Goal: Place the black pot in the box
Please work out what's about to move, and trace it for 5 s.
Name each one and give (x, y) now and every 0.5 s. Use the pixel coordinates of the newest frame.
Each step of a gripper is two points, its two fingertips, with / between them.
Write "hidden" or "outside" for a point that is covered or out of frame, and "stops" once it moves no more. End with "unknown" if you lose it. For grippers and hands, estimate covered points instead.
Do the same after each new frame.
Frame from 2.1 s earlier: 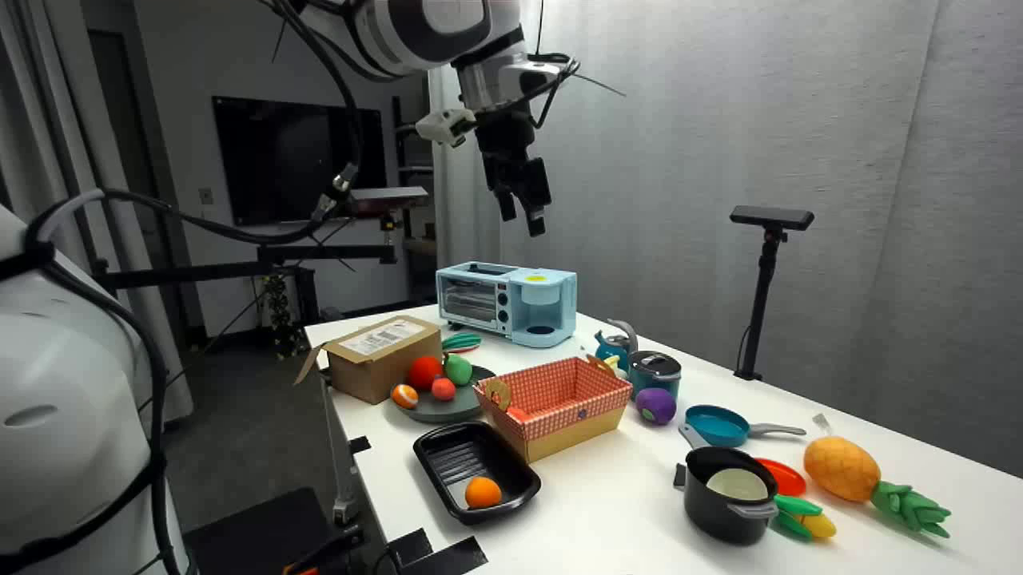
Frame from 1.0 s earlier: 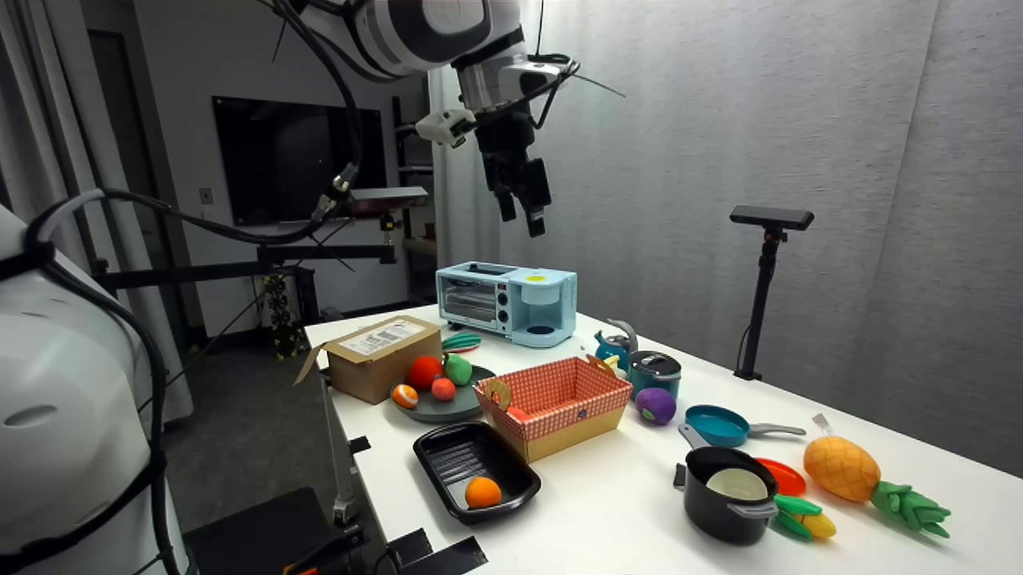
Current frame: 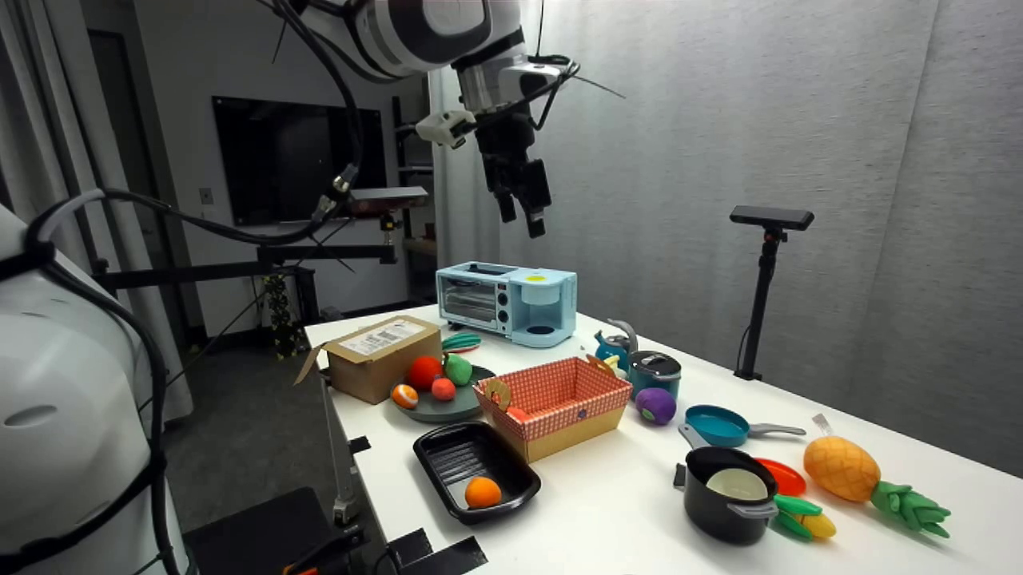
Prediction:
gripper: (538, 235)/(513, 222) (545, 268)/(520, 252) (569, 329)/(541, 310) (604, 393)/(569, 372) (637, 432)/(595, 412) (665, 428)/(620, 415) (690, 416)/(646, 411) (705, 433)/(660, 429) stops

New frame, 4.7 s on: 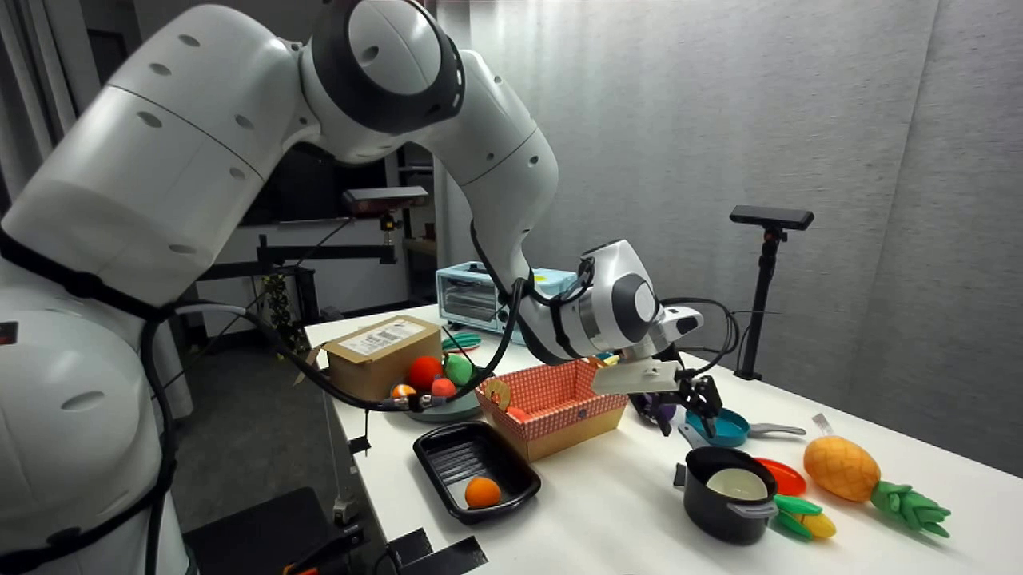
black pot with grey handles: (727, 492) (727, 491) (723, 484) (707, 472) (699, 474) (702, 494) stops
gripper: (710, 434)/(669, 433) (711, 432)/(663, 431) (711, 451)/(673, 448) (717, 465)/(708, 464) (700, 443)/(700, 443) (672, 398)/(672, 398) (664, 405)/(660, 404) (683, 458)/(648, 448) (685, 495)/(633, 473) (664, 478)/(612, 461) (662, 475)/(605, 465)

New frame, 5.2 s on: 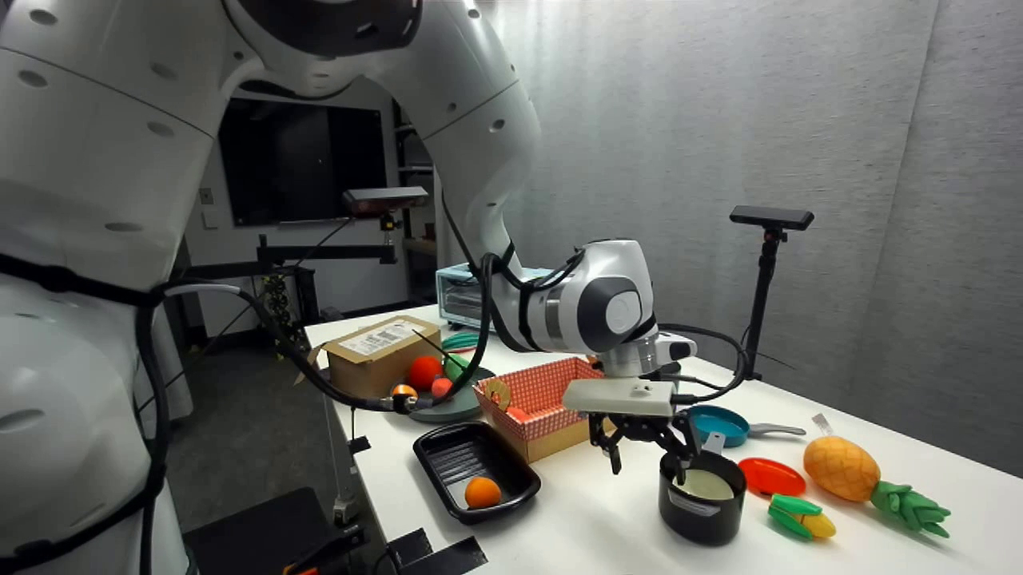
black pot with grey handles: (702, 495) (702, 495) (696, 516) (667, 521) (627, 496) (606, 441) (588, 383) (552, 368) (540, 371) (539, 385) (539, 395)
gripper: (678, 480)/(619, 471) (685, 488)/(639, 481) (661, 499)/(649, 496) (625, 501)/(621, 500) (591, 480)/(588, 479) (562, 422)/(559, 421) (560, 374)/(557, 374) (526, 348)/(524, 348) (515, 376)/(510, 375) (535, 381)/(507, 377) (546, 367)/(506, 362)

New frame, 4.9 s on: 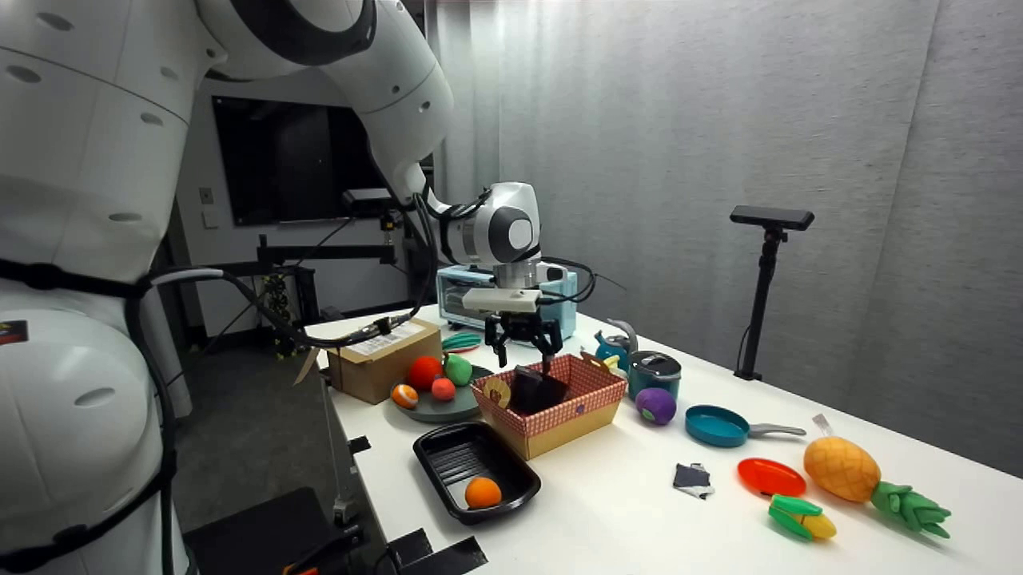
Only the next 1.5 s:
gripper: (546, 371)/(506, 366) (547, 351)/(507, 348) (535, 329)/(497, 322) (534, 329)/(496, 322)

